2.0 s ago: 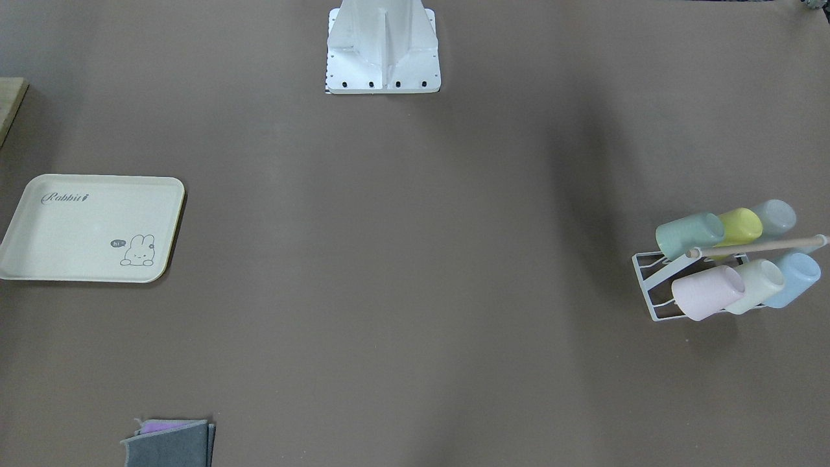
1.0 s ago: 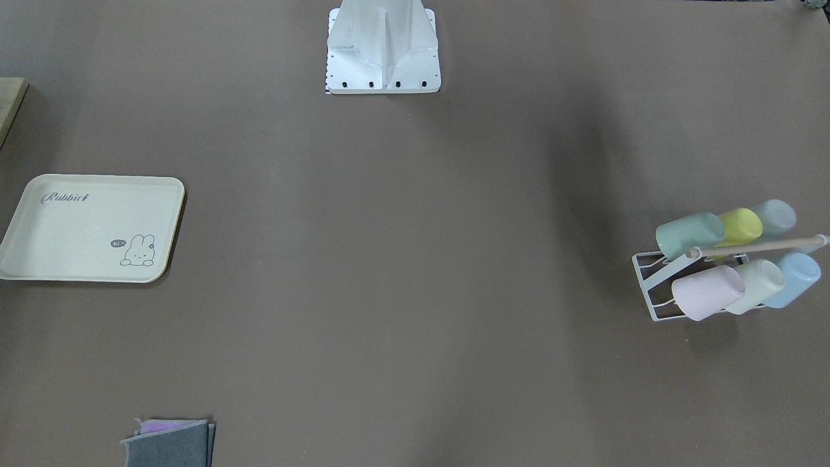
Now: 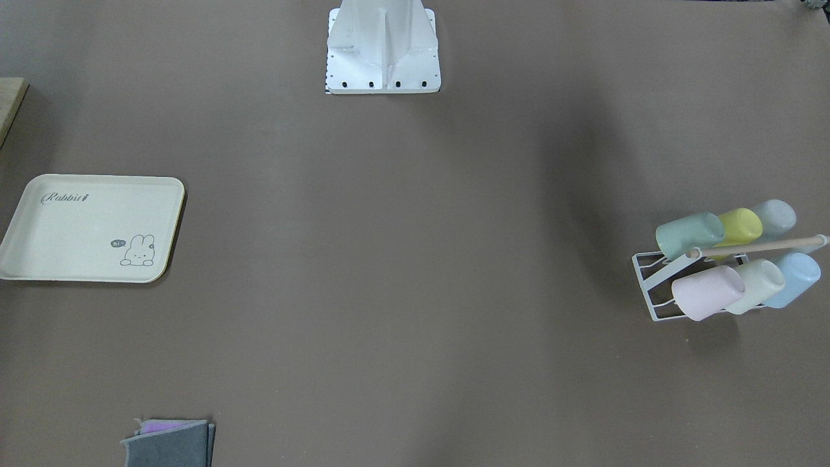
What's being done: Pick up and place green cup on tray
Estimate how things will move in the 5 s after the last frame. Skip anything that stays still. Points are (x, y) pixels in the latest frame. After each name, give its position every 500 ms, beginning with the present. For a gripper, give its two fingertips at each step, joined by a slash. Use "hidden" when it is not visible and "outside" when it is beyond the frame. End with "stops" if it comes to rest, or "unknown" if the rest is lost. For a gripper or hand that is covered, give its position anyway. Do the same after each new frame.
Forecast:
cream tray with rabbit print: (92, 228) (92, 228) (92, 228) (92, 228) (92, 228) (92, 228) (92, 228) (92, 228) (93, 229) (107, 231) (220, 230)
robot's left gripper: outside outside outside outside/(805, 157) (798, 179)/(735, 156) (740, 195)/(687, 168) (695, 202)/(660, 172) (678, 214)/(656, 181) (675, 231)/(663, 193) (672, 236)/(665, 197) (672, 242)/(665, 204)
robot's right gripper: outside outside outside (7, 243)/outside (52, 236)/(9, 235) (45, 218)/(3, 216) (41, 212)/outside (39, 213)/(6, 211) (34, 215)/(20, 214) (38, 214)/(35, 214) (107, 223)/(105, 223)

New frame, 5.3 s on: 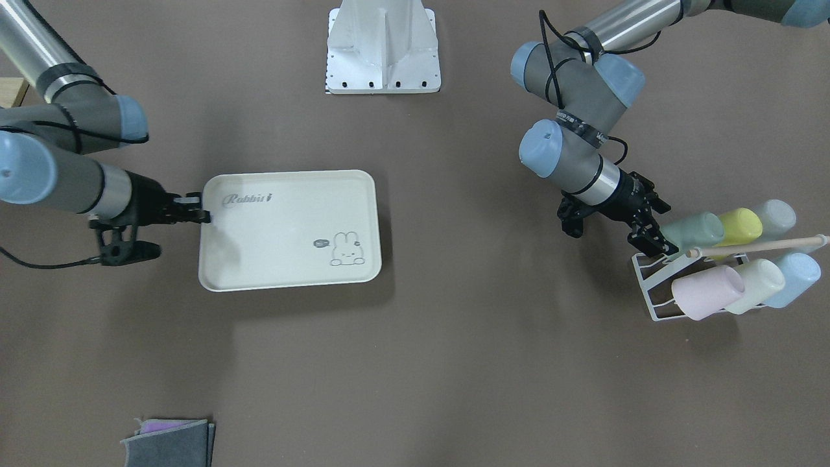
cream tray with rabbit print: (290, 230) (338, 224) (386, 219) (394, 220) (402, 222) stops
green cup: (690, 235) (690, 235) (690, 235) (692, 234) (694, 232) (702, 228) (716, 216) (747, 185) (721, 189) (683, 201) (635, 214)
robot's left gripper: (674, 250)/(667, 212) (679, 256)/(672, 218) (685, 257)/(678, 219) (685, 259)/(678, 221) (686, 256)/(680, 226) (689, 256)/(683, 229) (703, 244)/(696, 217) (732, 215)/(723, 188) (739, 209)/(725, 183) (674, 223)/(659, 199) (625, 242)/(611, 220)
robot's right gripper: (204, 221)/(202, 222) (285, 207)/(283, 208) (309, 209)/(307, 209) (324, 211)/(322, 211) (329, 207)/(321, 209) (273, 221)/(250, 223) (118, 217)/(92, 219) outside outside outside outside

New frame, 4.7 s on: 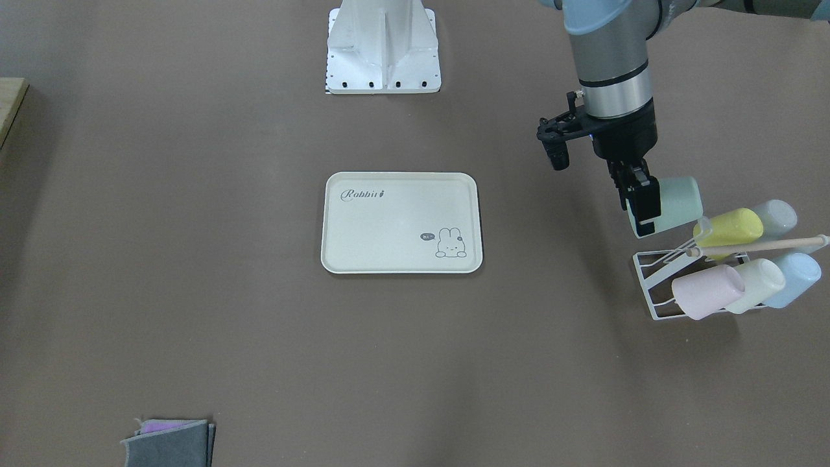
green cup: (665, 206) (607, 221) (530, 217) (451, 210) (415, 211) (387, 214) (382, 211) stops
robot's left gripper: (647, 232)/(633, 209) (589, 247)/(576, 225) (522, 246)/(509, 223) (439, 231)/(426, 207) (371, 220)/(359, 192) (368, 227)/(357, 197) (384, 231)/(374, 202) (375, 222)/(364, 193) stops

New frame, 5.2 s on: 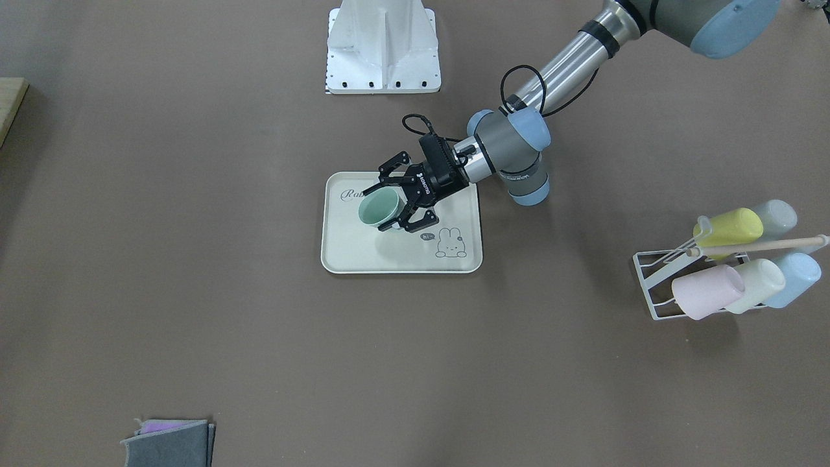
green cup: (381, 210) (403, 214) stops
robot's left gripper: (378, 227)/(365, 197) (403, 237)/(384, 197) (400, 232)/(381, 191) (396, 240)/(370, 200) (448, 270)/(410, 237) (535, 292)/(489, 264) (611, 317)/(555, 290) (695, 318)/(629, 288) (812, 294)/(741, 265) outside/(827, 232) outside/(828, 198)

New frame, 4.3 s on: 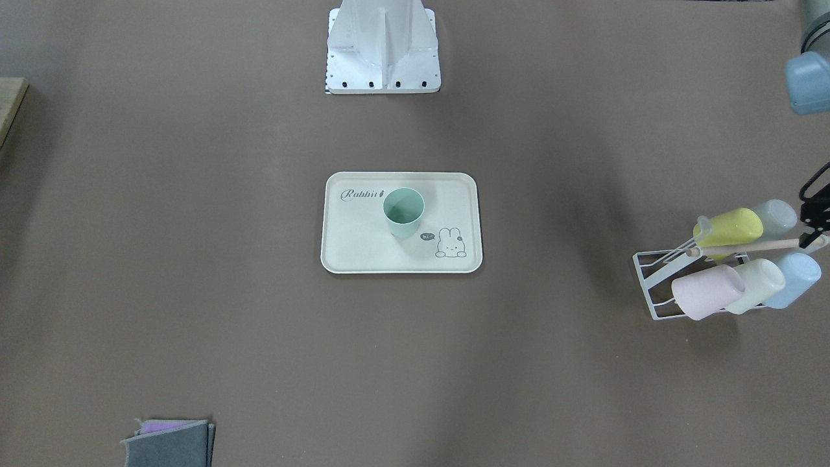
robot's left gripper: outside/(802, 244) outside/(829, 212) outside outside stops

